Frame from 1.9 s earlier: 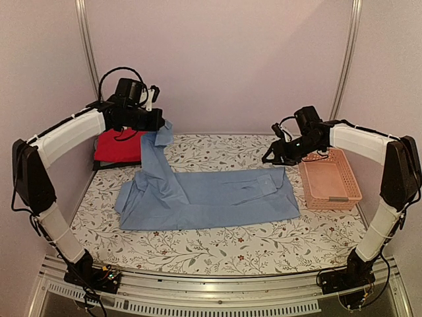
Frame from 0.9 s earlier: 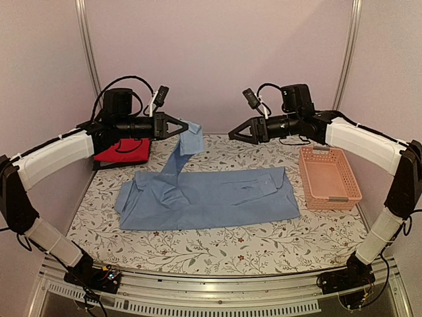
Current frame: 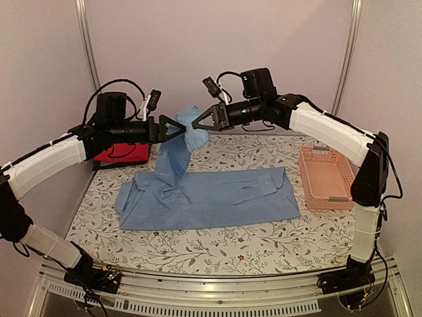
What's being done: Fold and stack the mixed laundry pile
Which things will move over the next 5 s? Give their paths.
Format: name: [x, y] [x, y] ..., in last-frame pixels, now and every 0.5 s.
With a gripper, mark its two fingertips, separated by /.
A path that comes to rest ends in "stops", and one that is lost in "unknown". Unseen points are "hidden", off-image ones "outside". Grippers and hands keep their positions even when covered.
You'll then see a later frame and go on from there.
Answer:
light blue button-up shirt: [198, 192] [195, 184] [195, 184] [202, 192] [204, 197] stops
robot's left gripper: [173, 132]/[184, 129] [138, 170]/[157, 172] [149, 177]/[149, 177] [140, 177]/[147, 177] [131, 170]/[143, 168] [130, 168]/[143, 165] [133, 164]/[145, 162] [187, 159]/[196, 164] [255, 189]/[261, 200] [253, 186]/[257, 201] [207, 175]/[213, 183]
robot's right gripper: [193, 126]/[193, 126] [201, 102]/[202, 102] [197, 100]/[197, 100] [209, 130]/[209, 130] [252, 185]/[252, 185] [266, 176]/[266, 176] [270, 184]/[282, 166] [278, 170]/[292, 172] [283, 167]/[294, 177] [283, 177]/[293, 186] [279, 195]/[290, 199]

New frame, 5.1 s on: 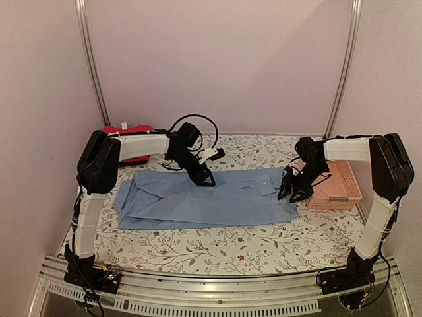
light blue button-up shirt: [204, 199] [204, 199] [204, 199] [204, 199] [204, 199] [204, 199] [204, 199] [205, 199] [207, 201] [226, 212] [226, 212]
robot's left gripper: [209, 177]/[214, 185] [212, 182]/[215, 188] [214, 184]/[217, 193] [217, 191]/[220, 198] [214, 187]/[214, 189] [213, 186]/[213, 186] [196, 173]/[203, 180] [160, 171]/[180, 168] [164, 203]/[187, 200] [200, 162]/[220, 164] [194, 178]/[215, 182]
robot's right gripper: [279, 198]/[290, 201] [280, 197]/[283, 198] [281, 197]/[281, 197] [280, 196]/[280, 196] [279, 191]/[279, 191] [278, 188]/[278, 188] [275, 183]/[279, 184] [257, 156]/[268, 156] [250, 187]/[260, 187] [251, 232]/[261, 233] [245, 213]/[254, 214]

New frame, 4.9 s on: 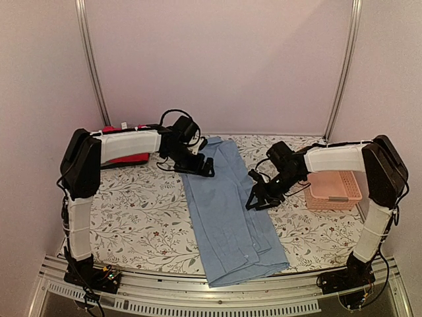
light blue button-up shirt: [229, 213] [210, 202] [206, 198] [206, 197] [206, 200] [207, 204] [209, 193] [212, 177] [212, 174] stops
robot's left gripper: [192, 172]/[213, 176] [191, 170]/[210, 172] [173, 156]/[193, 154] [154, 232]/[170, 224] [162, 247]/[170, 240] [175, 247]/[175, 247] [171, 236]/[171, 236] [181, 176]/[181, 176] [184, 175]/[187, 171] [171, 155]/[185, 142] [209, 188]/[219, 178]
robot's right gripper: [246, 208]/[255, 209] [225, 210]/[234, 213] [229, 191]/[238, 194] [248, 236]/[258, 240] [238, 241]/[245, 245] [238, 247]/[238, 247] [239, 233]/[239, 233] [238, 174]/[238, 174] [237, 168]/[239, 172] [244, 150]/[249, 159] [226, 177]/[229, 182]

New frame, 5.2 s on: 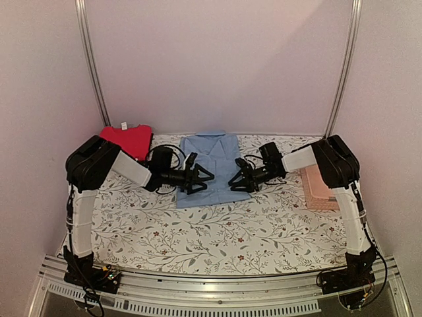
light blue button-up shirt: [211, 172] [204, 195] [206, 195] [206, 195] [209, 204] [212, 221] [211, 224] [211, 221] [212, 213] stops
robot's left gripper: [206, 188]/[213, 178] [187, 207]/[198, 202] [183, 205]/[195, 226] [193, 220]/[196, 234] [203, 229]/[203, 229] [201, 243]/[201, 243] [197, 231]/[197, 232] [203, 197]/[203, 198] [204, 184]/[204, 185] [202, 168]/[205, 176] [164, 155]/[177, 156]
robot's right gripper: [229, 186]/[232, 191] [234, 218]/[238, 223] [207, 173]/[210, 176] [199, 195]/[202, 196] [204, 213]/[207, 214] [203, 228]/[208, 229] [204, 174]/[208, 175] [208, 196]/[212, 197] [207, 203]/[210, 204] [236, 164]/[244, 168] [244, 175]/[252, 179]

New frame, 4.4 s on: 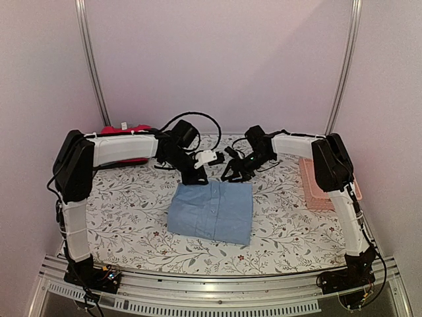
robot's left gripper: [205, 178]/[206, 183] [162, 146]/[176, 149] [160, 164]/[172, 161] [175, 177]/[185, 175] [184, 181]/[190, 180] [188, 183]/[189, 183] [187, 185]/[187, 185] [173, 177]/[184, 172] [206, 200]/[212, 196] [182, 211]/[187, 202] [220, 187]/[232, 201]
robot's right gripper: [223, 179]/[230, 181] [247, 164]/[254, 169] [242, 183]/[250, 186] [242, 191]/[250, 193] [245, 188]/[254, 190] [244, 192]/[247, 193] [248, 185]/[248, 185] [244, 171]/[253, 172] [220, 191]/[226, 197] [238, 209]/[243, 217] [250, 197]/[257, 204]

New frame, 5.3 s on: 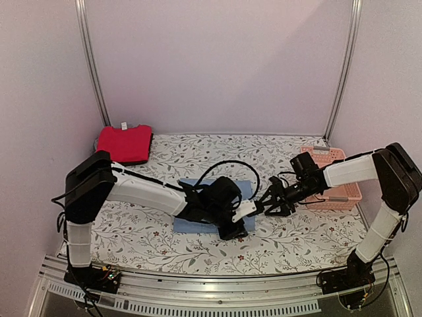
light blue button-up shirt: [214, 206] [215, 206] [216, 206] [224, 199] [256, 170] [266, 165] [237, 193] [230, 198] [225, 201] [222, 205] [220, 208]
robot's left gripper: [242, 224]/[245, 234] [246, 227]/[246, 227] [250, 217]/[250, 217] [241, 208]/[248, 222] [190, 177]/[209, 189] [177, 178]/[197, 187] [153, 179]/[173, 179] [163, 187]/[180, 184] [203, 210]/[220, 211] [174, 184]/[191, 181] [154, 208]/[170, 198]
robot's right gripper: [258, 204]/[265, 213] [256, 206]/[265, 218] [243, 201]/[249, 212] [239, 201]/[239, 201] [262, 167]/[262, 167] [287, 125]/[288, 125] [222, 203]/[223, 202] [213, 181]/[226, 177] [238, 195]/[246, 195] [228, 217]/[237, 217] [195, 184]/[201, 181]

